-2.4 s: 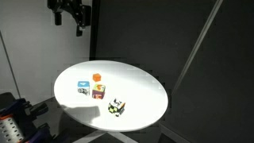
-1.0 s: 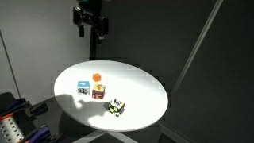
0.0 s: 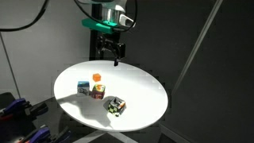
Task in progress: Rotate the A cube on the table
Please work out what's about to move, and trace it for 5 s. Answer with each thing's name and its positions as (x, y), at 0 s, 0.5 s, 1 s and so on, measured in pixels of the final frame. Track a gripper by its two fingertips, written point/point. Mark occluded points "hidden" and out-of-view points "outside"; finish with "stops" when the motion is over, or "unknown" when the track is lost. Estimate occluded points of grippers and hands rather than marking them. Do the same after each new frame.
gripper: (115, 66)/(102, 60) (118, 72)/(106, 65) (120, 78)/(109, 70) (124, 82)/(113, 75) (124, 83)/(113, 75) (124, 84)/(113, 77) (125, 89)/(115, 82) (124, 96)/(115, 88) (124, 102)/(115, 93) (125, 105)/(115, 97) (125, 106)/(115, 99)

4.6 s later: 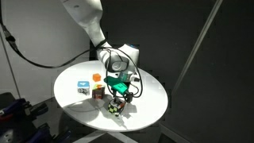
gripper: (125, 105)/(115, 98) (125, 106)/(115, 99) (124, 105)/(113, 98) (124, 107)/(114, 100) (122, 106)/(117, 103) (121, 106)/(118, 105) (121, 106)/(119, 106) (121, 106)/(119, 106) (121, 106)/(119, 106) (121, 105)/(119, 106) (122, 103)/(120, 104)

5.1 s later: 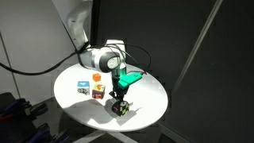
gripper: (122, 102)/(120, 103) (122, 102)/(121, 103) (125, 100)/(118, 105) (126, 97)/(116, 105) (127, 99)/(115, 106) (127, 99)/(115, 106) (127, 99)/(115, 106) (128, 96)/(116, 103) (130, 93)/(117, 100) stops

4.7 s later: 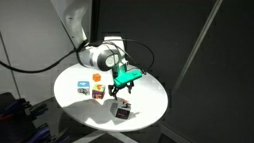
gripper: (129, 94)/(117, 99) (129, 96)/(115, 99) (127, 99)/(113, 98) (129, 98)/(115, 95) (128, 98)/(114, 95) (131, 99)/(117, 96) (130, 102)/(117, 99) (131, 104)/(117, 101) (131, 105)/(117, 102) stops

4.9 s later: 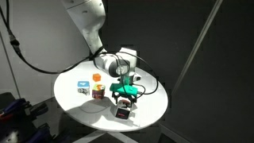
black and white patterned soft cube: (123, 110) (124, 110) (125, 110) (125, 110) (126, 110) (127, 107) (125, 102) (120, 98) (116, 97) stops
gripper: (131, 107)/(117, 104) (131, 108)/(117, 104) (128, 108)/(120, 106) (126, 107)/(124, 107) (126, 106)/(125, 106) (128, 103)/(128, 103) (126, 98)/(125, 98) (119, 94)/(119, 94) (115, 93)/(115, 93) stops

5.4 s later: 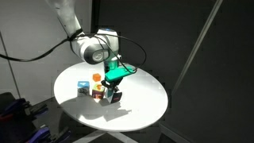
black and white patterned soft cube: (114, 95) (111, 91) (111, 92) (111, 94) (109, 98) (108, 102) (107, 106) stops
gripper: (114, 92)/(113, 92) (112, 88)/(111, 88) (112, 87)/(112, 88) (111, 91)/(111, 91) (110, 94)/(109, 94) (110, 96)/(110, 97) (113, 94)/(106, 99) (119, 90)/(107, 97) (124, 88)/(110, 93) (123, 92)/(109, 95) (117, 88)/(102, 88)

